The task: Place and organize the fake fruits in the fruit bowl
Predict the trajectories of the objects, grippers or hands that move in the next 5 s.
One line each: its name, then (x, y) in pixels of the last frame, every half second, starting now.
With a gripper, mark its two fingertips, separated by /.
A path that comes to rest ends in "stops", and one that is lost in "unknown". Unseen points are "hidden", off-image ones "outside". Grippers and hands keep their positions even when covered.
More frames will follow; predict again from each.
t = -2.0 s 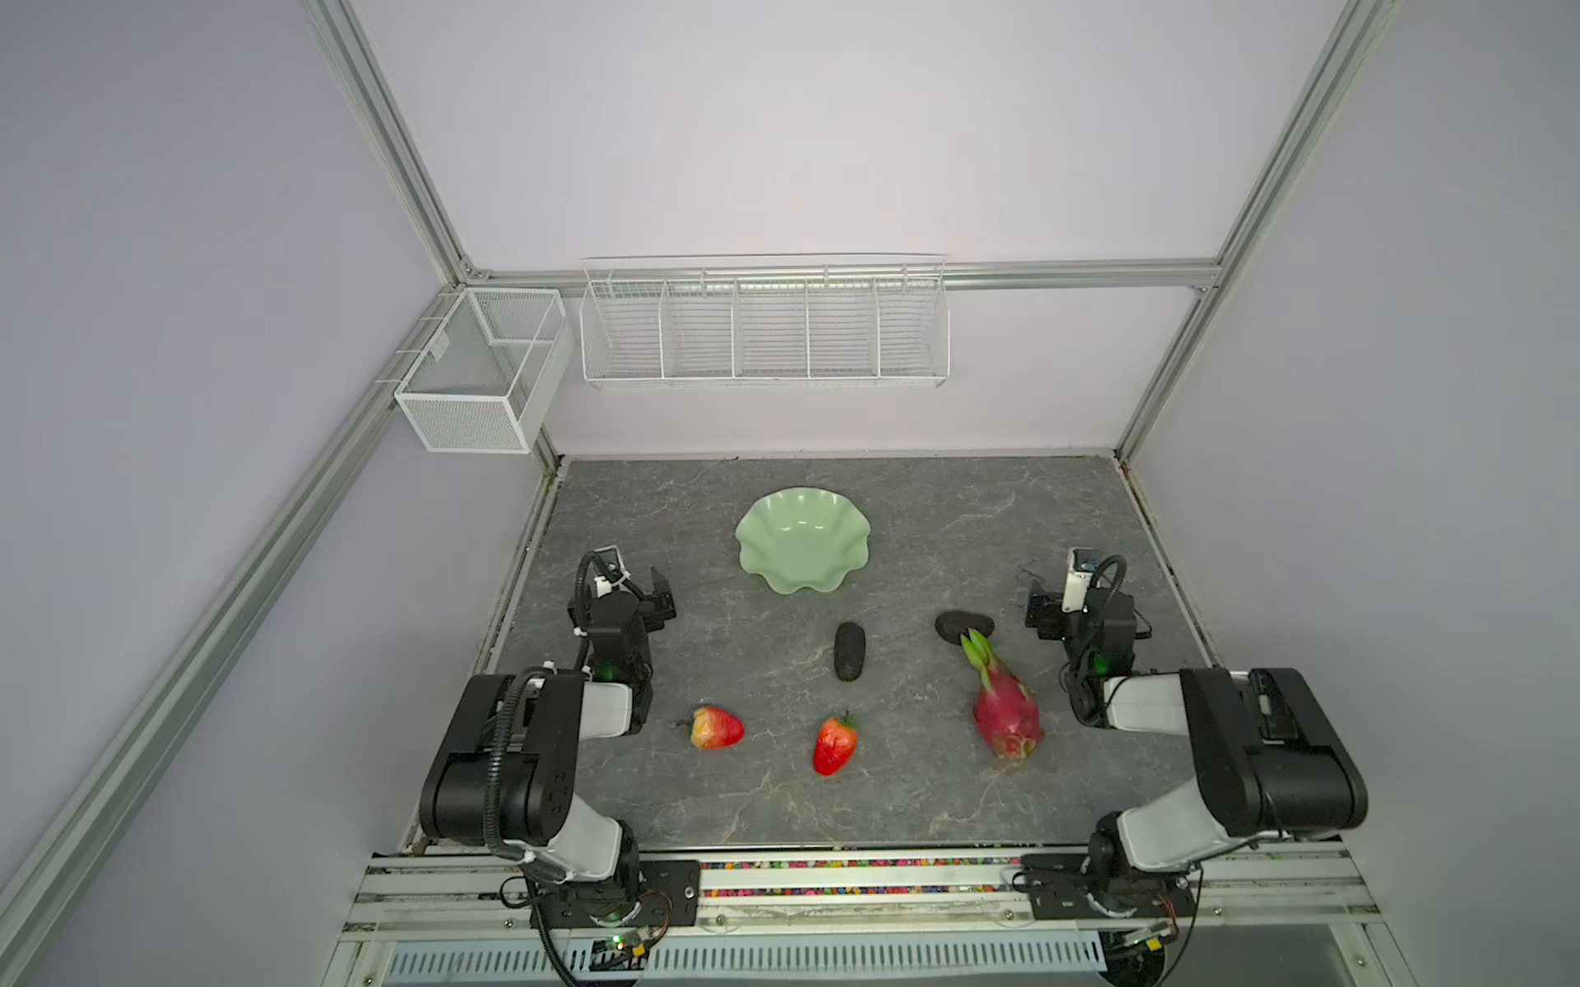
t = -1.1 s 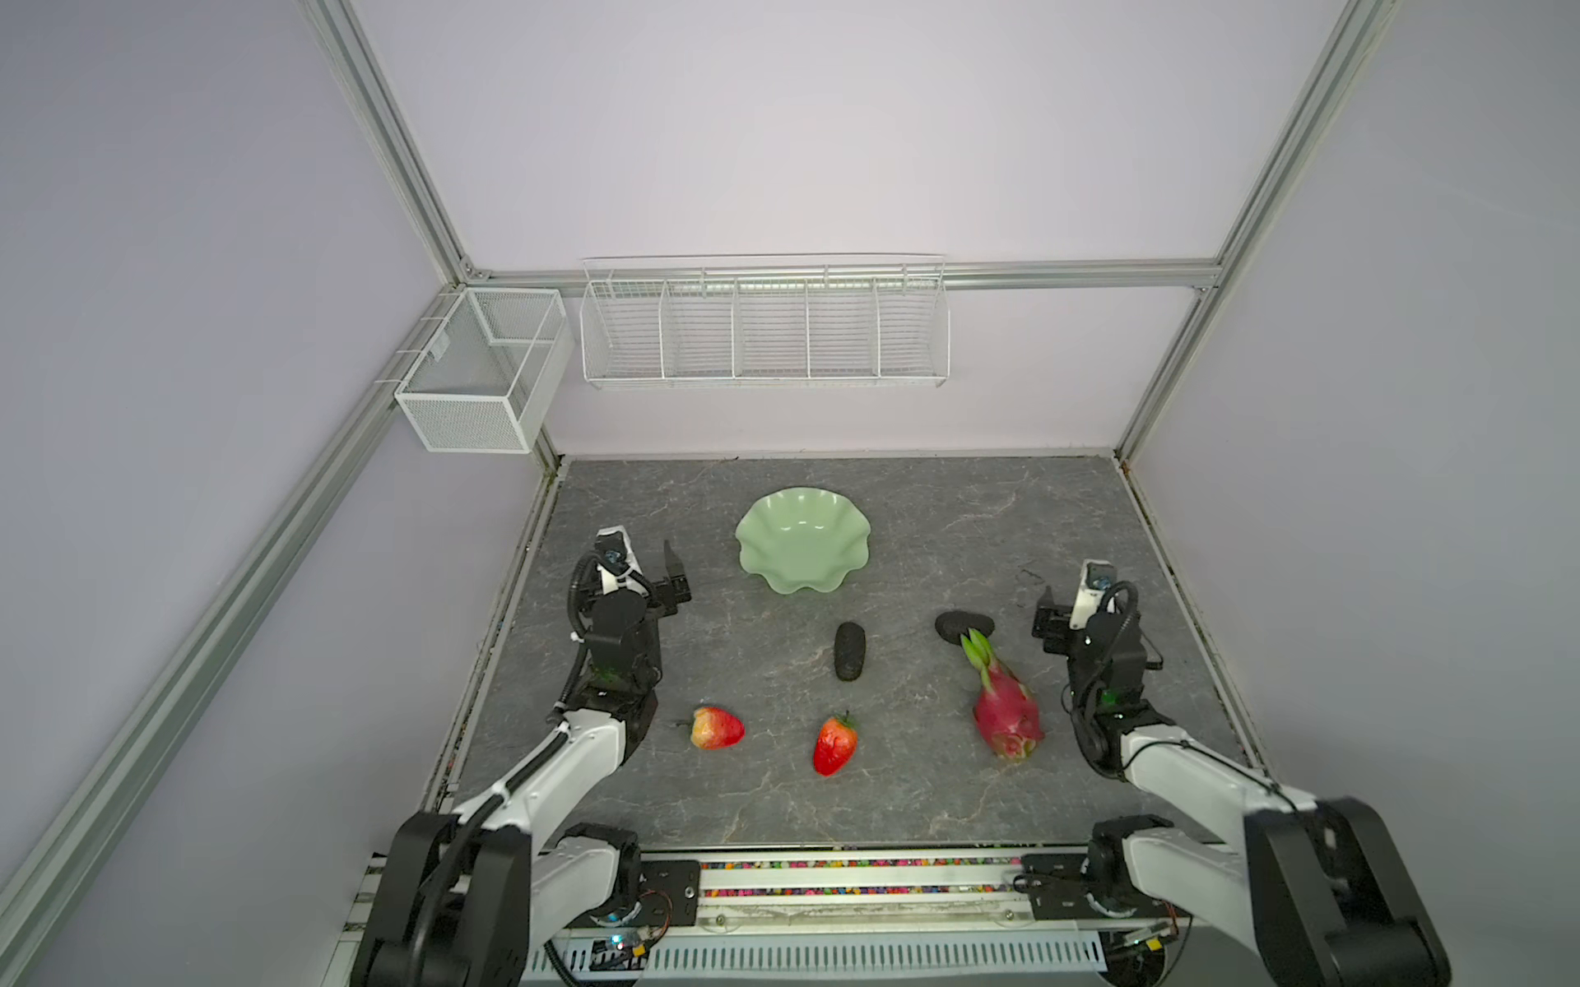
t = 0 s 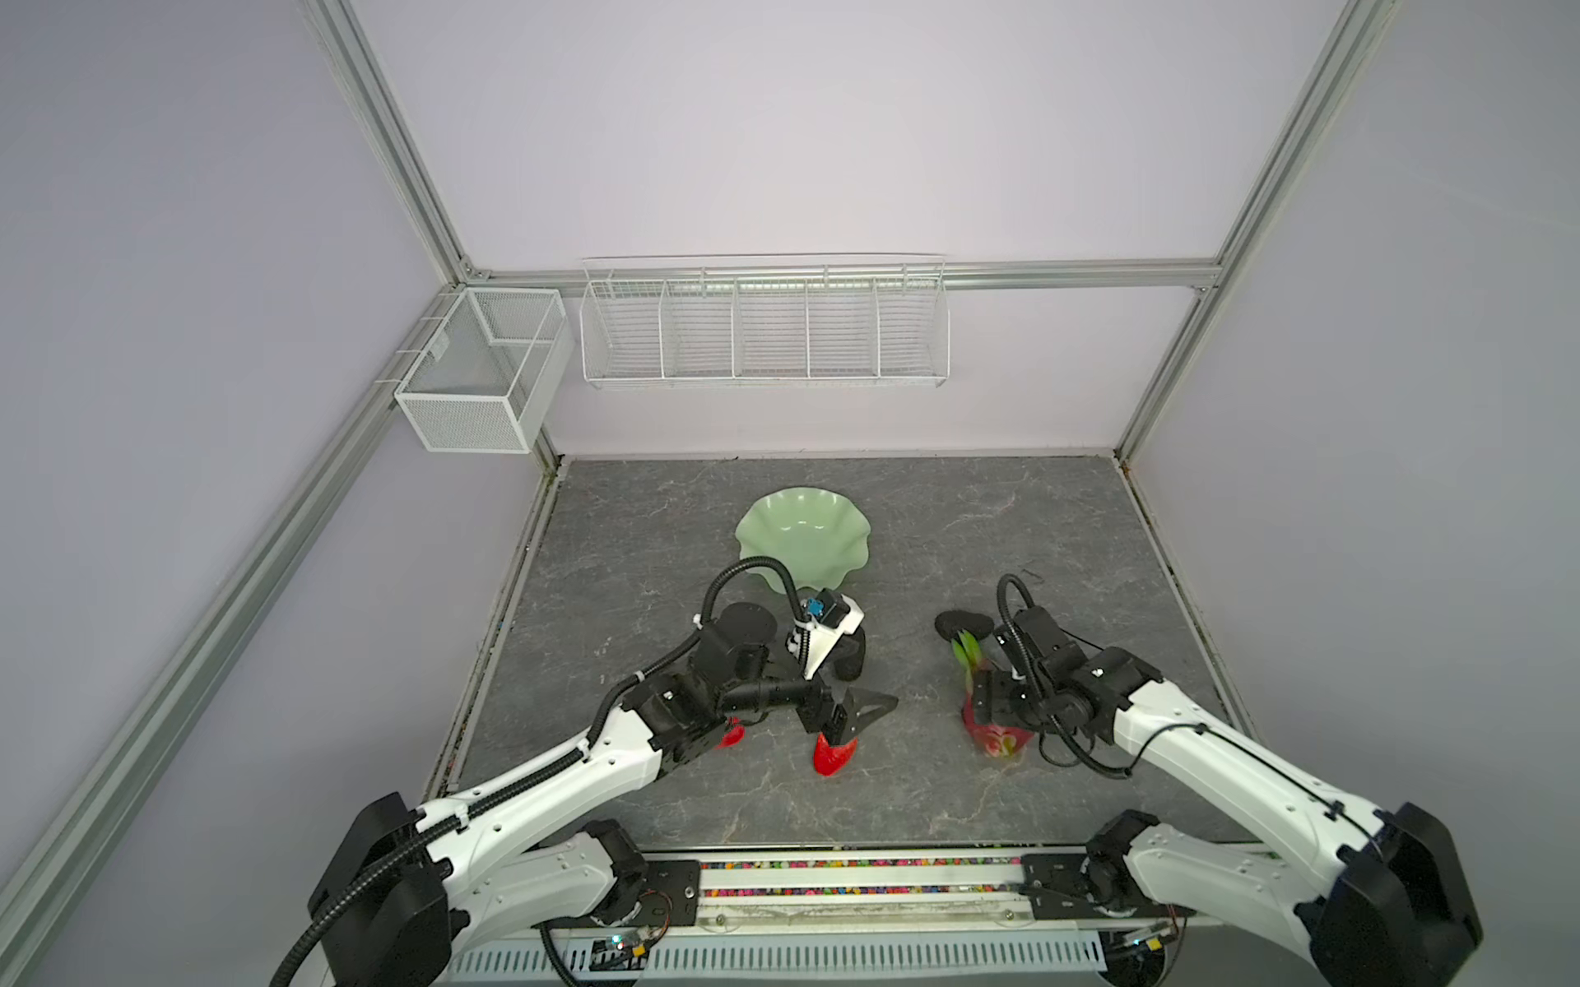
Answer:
pink dragon fruit: (995, 706) (997, 706) (905, 606) (795, 492) (793, 509) (795, 524) stops
dark avocado: (849, 649) (849, 649) (849, 649) (849, 649) (849, 649) (849, 649) (849, 649) (849, 649) (849, 649) (845, 640) (823, 595)
robot's left gripper: (858, 648)/(894, 703) (856, 646)/(893, 700) (751, 571)/(813, 596) (700, 556)/(763, 557) (696, 555)/(760, 555) (702, 560)/(765, 560) (704, 562)/(767, 563) (751, 573)/(798, 576) (829, 625)/(870, 636) (837, 636)/(870, 643) (832, 611)/(858, 616)
robot's right gripper: (976, 702)/(1036, 708) (975, 714)/(1026, 718) (888, 614)/(933, 608) (785, 511)/(823, 501) (784, 524)/(821, 515) (783, 538)/(823, 528) (775, 526)/(822, 512) (816, 524)/(861, 515) (926, 628)/(976, 623) (927, 636)/(976, 629) (904, 628)/(948, 620)

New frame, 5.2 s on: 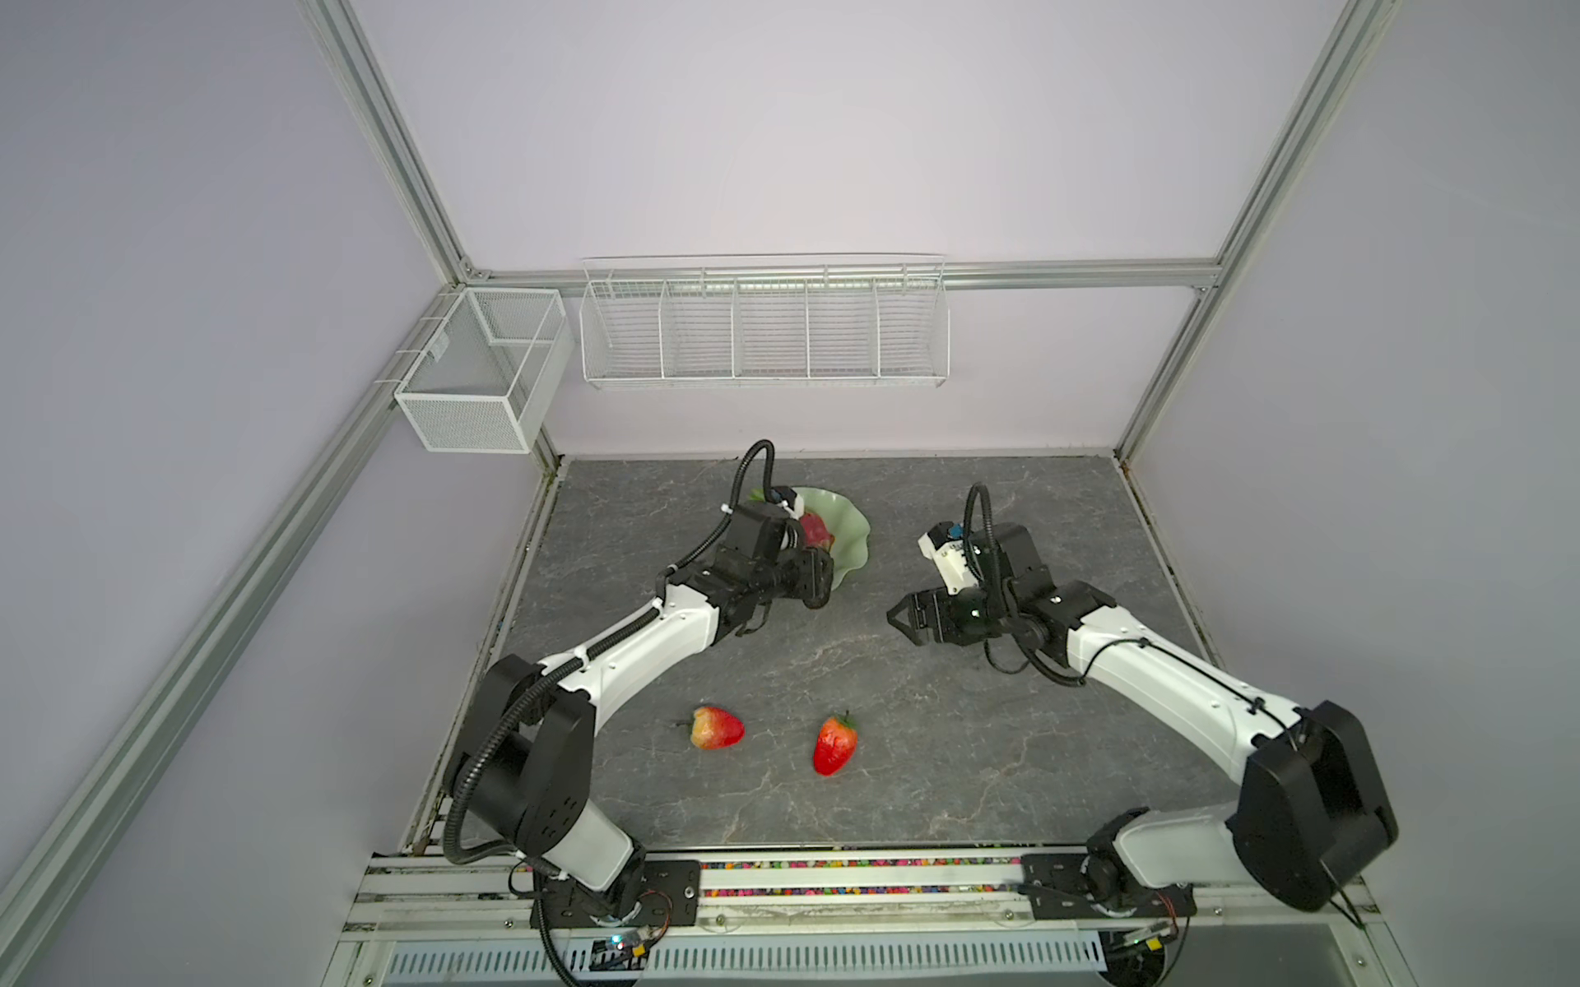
dark avocado: (815, 577) (773, 532) (766, 539) (774, 545) stops
dark avocado: (963, 627) (963, 627) (963, 627) (963, 627) (963, 627) (963, 627) (946, 616) (875, 565) (826, 545) (816, 558) (811, 563)
robot's left gripper: (804, 563)/(830, 564) (762, 520)/(788, 517) (749, 527)/(779, 523) (747, 529)/(786, 525) (797, 569)/(850, 578) (821, 614)/(871, 632) (795, 597)/(851, 609) (723, 573)/(785, 567) (700, 584)/(764, 574) (697, 597)/(760, 585) (701, 599)/(763, 588)
robot's right gripper: (887, 617)/(929, 606) (819, 612)/(857, 591) (827, 617)/(866, 596) (848, 609)/(891, 591) (946, 643)/(995, 619) (946, 647)/(988, 613) (952, 639)/(975, 621) (837, 573)/(856, 551) (800, 572)/(816, 552) stops

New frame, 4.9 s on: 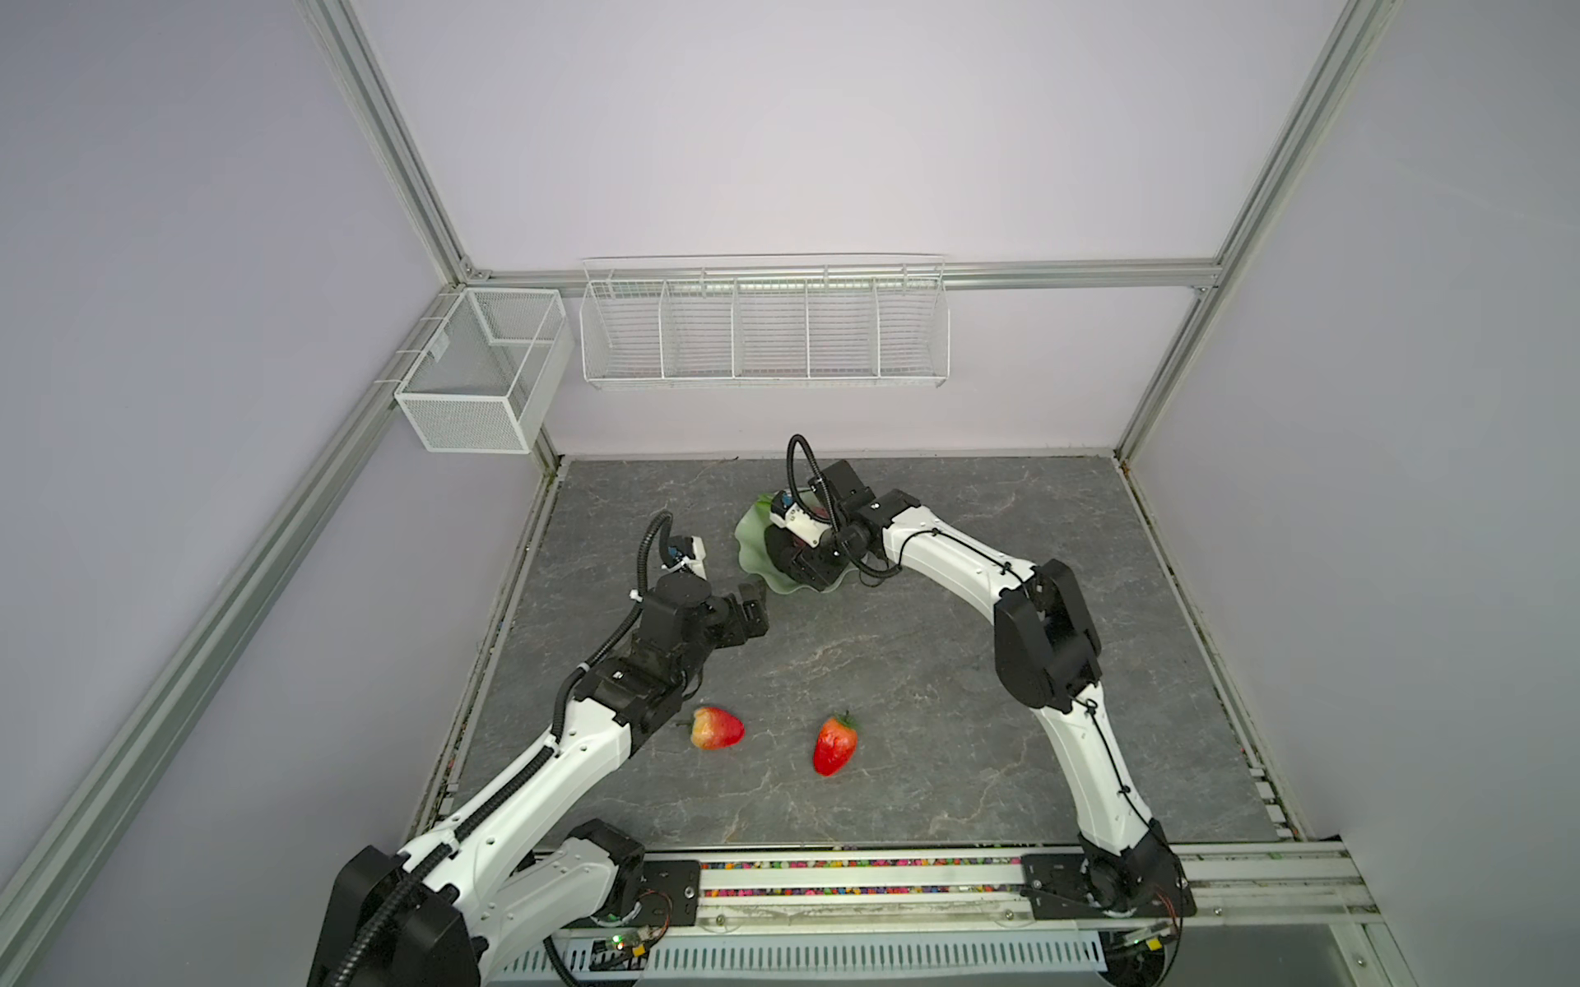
red strawberry: (834, 743) (834, 743) (834, 743) (834, 743) hidden hidden hidden hidden (764, 537) stops
robot's left gripper: (699, 597)/(762, 586) (728, 614)/(787, 614) (807, 694)/(855, 723) (816, 728)/(857, 761) (827, 713)/(855, 735) (745, 530)/(779, 530) (754, 514)/(786, 512) (747, 526)/(786, 522) (724, 521)/(779, 515) (608, 661)/(677, 630) (589, 708)/(658, 672)
robot's right gripper: (796, 576)/(818, 548) (807, 572)/(844, 533) (905, 655)/(952, 639) (920, 681)/(969, 669) (913, 673)/(961, 660) (839, 597)/(878, 579) (821, 599)/(859, 584) (821, 600)/(859, 585) (804, 623)/(840, 599) (732, 737)/(755, 686) (701, 756)/(722, 695)

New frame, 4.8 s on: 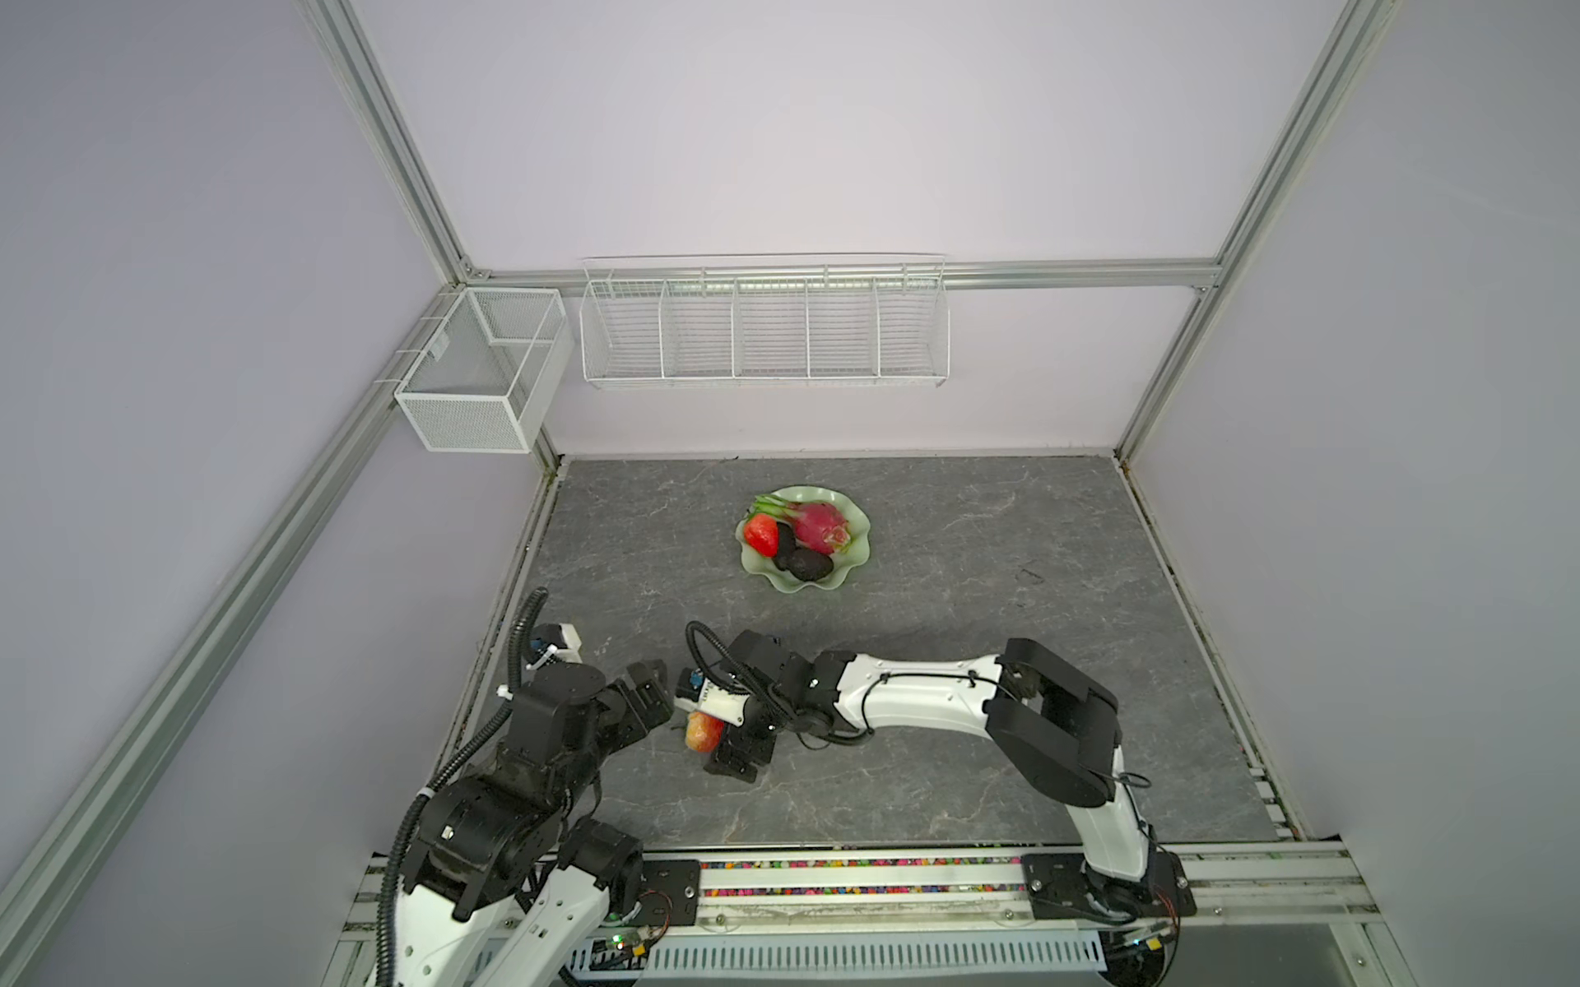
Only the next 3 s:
red-yellow strawberry: (711, 730) (711, 727) (739, 640) (762, 553) stops
robot's left gripper: (593, 701)/(662, 666) (592, 714)/(660, 678) (612, 689)/(678, 658) (663, 633)/(725, 610) (669, 620)/(730, 599) (674, 615)/(735, 597) (618, 597)/(686, 578)
robot's right gripper: (709, 768)/(727, 709) (703, 752)/(721, 697) (733, 674)/(748, 645) (750, 542)/(771, 518) (760, 566)/(782, 541) (762, 565)/(794, 528) (978, 532)/(1034, 526)

